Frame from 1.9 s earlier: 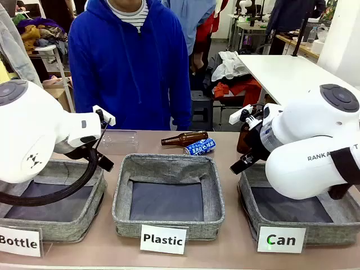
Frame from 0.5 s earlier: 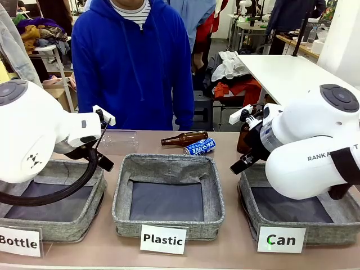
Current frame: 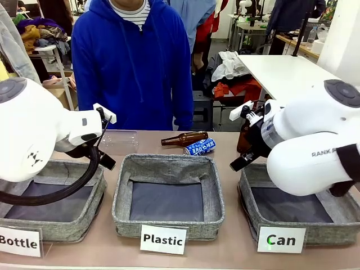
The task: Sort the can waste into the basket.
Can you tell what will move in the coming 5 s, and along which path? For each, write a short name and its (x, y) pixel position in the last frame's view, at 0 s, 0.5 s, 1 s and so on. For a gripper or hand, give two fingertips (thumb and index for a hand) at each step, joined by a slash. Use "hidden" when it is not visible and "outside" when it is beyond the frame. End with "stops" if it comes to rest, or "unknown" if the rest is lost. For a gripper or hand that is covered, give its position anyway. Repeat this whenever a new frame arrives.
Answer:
brown glass bottle: (186, 139) (186, 139) (186, 139) (186, 139) (186, 139) (186, 139) (186, 138) (158, 108) (95, 142) (45, 183) (18, 199)
hand on the left: outside outside outside (124, 101)/(126, 108) (168, 96)/(171, 100) (187, 131)/(194, 135) (188, 132)/(195, 138) (159, 102)/(167, 106) (101, 135)/(90, 144) (51, 176)/(29, 184) (19, 194)/(1, 195)
robot's left gripper: (112, 168)/(93, 156) (101, 145)/(80, 141) outside/(0, 135) outside outside outside outside outside outside outside outside
robot's right gripper: (250, 154)/(231, 167) (267, 144)/(251, 149) (357, 131)/outside outside outside (344, 139)/(334, 120) (266, 129)/(245, 127) (337, 132)/(324, 124) (358, 141)/(346, 133) (264, 127)/(247, 136) (206, 124)/(200, 146)

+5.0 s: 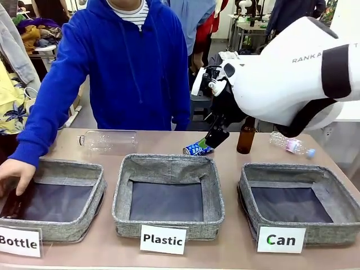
brown glass bottle: (18, 199) (26, 198) (30, 198) stops
hand on the left: (19, 194)/(1, 195) (38, 154)/(29, 158) (93, 98)/(94, 104) outside outside outside outside outside outside outside outside
hand on the right: outside outside outside outside outside outside outside (181, 107)/(186, 111) (205, 104)/(216, 105) (235, 109)/(248, 107) (249, 128)/(255, 127)
robot's right gripper: (206, 124)/(200, 146) (209, 118)/(204, 140) (211, 105)/(214, 129) (209, 119)/(216, 141) (204, 124)/(212, 144) (194, 133)/(203, 151) (192, 141)/(202, 157) (191, 144)/(201, 160) (209, 108)/(219, 130) (304, 122)/(305, 152) outside

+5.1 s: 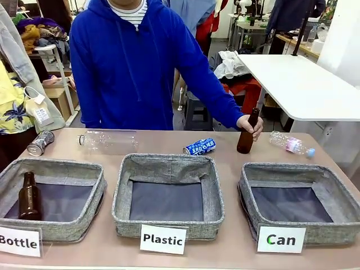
brown glass bottle: (248, 132) (198, 120) (117, 149) (68, 175) (68, 194) stops
blue Pocari Sweat can: (200, 147) (200, 147) (200, 147) (200, 147) (200, 147) (200, 147) (200, 147) (200, 147) (200, 146) (202, 145) (223, 127)
hand on the right: (252, 132)/(256, 130) (196, 115)/(200, 121) (105, 143)/(112, 151) (54, 169)/(65, 181) (61, 183)/(78, 203) (89, 137)/(97, 149) (125, 84)/(127, 88) outside outside outside (166, 114)/(169, 117)
robot's right gripper: outside outside (355, 141)/(346, 148) (257, 129)/(254, 154) (217, 111)/(225, 135) (199, 115)/(210, 135) (196, 128)/(208, 146) (193, 141)/(205, 157) (195, 150)/(199, 157) (196, 151)/(199, 154) (213, 124)/(218, 132)

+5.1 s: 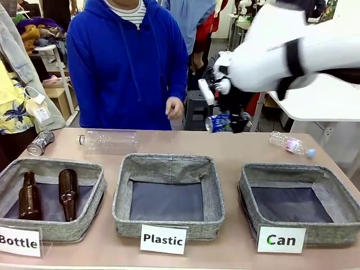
blue Pocari Sweat can: (228, 122) (293, 160) (313, 179) (297, 210) (301, 214) stops
small water bottle with pink label: (291, 145) (291, 145) (291, 145) (291, 145) (288, 143) (265, 132) (222, 131) (192, 181) (188, 200) (177, 204) (169, 204)
hand on the right: (166, 114)/(169, 117) (186, 100)/(189, 103) (251, 121)/(260, 121) (283, 140)/(302, 134) (278, 146)/(301, 137) (253, 135)/(279, 127) (208, 134)/(237, 126) (181, 173)/(208, 175) (191, 166)/(219, 167) (193, 143)/(210, 144) (194, 121)/(198, 123)
robot's left gripper: outside outside outside outside outside outside outside outside outside outside (11, 171)/outside
robot's right gripper: (222, 125)/(226, 134) (284, 163)/(290, 174) (304, 162)/(315, 187) (301, 158)/(311, 181) (298, 154)/(298, 172) (317, 146)/(319, 148) (323, 156)/(327, 143) (328, 152)/(333, 139) stops

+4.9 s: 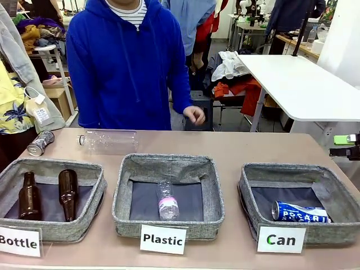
small water bottle with pink label: (168, 204) (172, 203) (180, 203) (182, 203) (181, 203) (181, 202) (181, 202) (181, 202) (181, 202) (181, 202) (187, 202)
large clear plastic bottle: (109, 142) (109, 142) (109, 142) (109, 142) (109, 142) (109, 142) (109, 142) (118, 133) (140, 113) (160, 144) (169, 181)
hand on the left: outside outside outside outside outside (108, 93)/(112, 97) (115, 116)/(114, 126) (127, 121)/(122, 135) (145, 99)/(140, 114) (163, 129)/(150, 153) (170, 147)/(153, 176)
robot's left gripper: outside (60, 148)/(28, 156) (33, 143)/outside (44, 140)/(9, 141) (50, 116)/(23, 120) outside outside outside outside outside outside

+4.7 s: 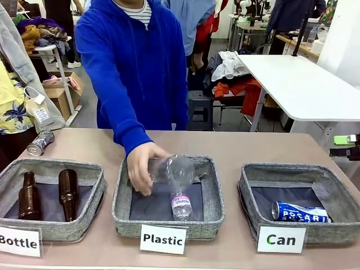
small water bottle with pink label: (181, 202) (191, 201) (195, 201) stops
large clear plastic bottle: (168, 170) (170, 189) (168, 196) (164, 198) (160, 199) stops
black and silver can: (41, 143) (41, 143) (41, 143) (41, 143) (41, 143) (41, 143) (41, 143) (40, 142) (37, 135) (27, 122) (16, 141)
hand on the left: (170, 156)/(151, 186) (170, 141)/(155, 170) (155, 134)/(144, 157) (130, 133)/(123, 147) (110, 132)/(107, 138) outside outside outside outside outside outside
robot's left gripper: outside outside outside (24, 126)/(3, 122) (45, 138)/(25, 134) (48, 146)/(25, 145) (49, 153)/(33, 152) (44, 151)/(37, 151) (44, 144)/(35, 144) (36, 129)/(28, 127) (1, 166)/(3, 156)

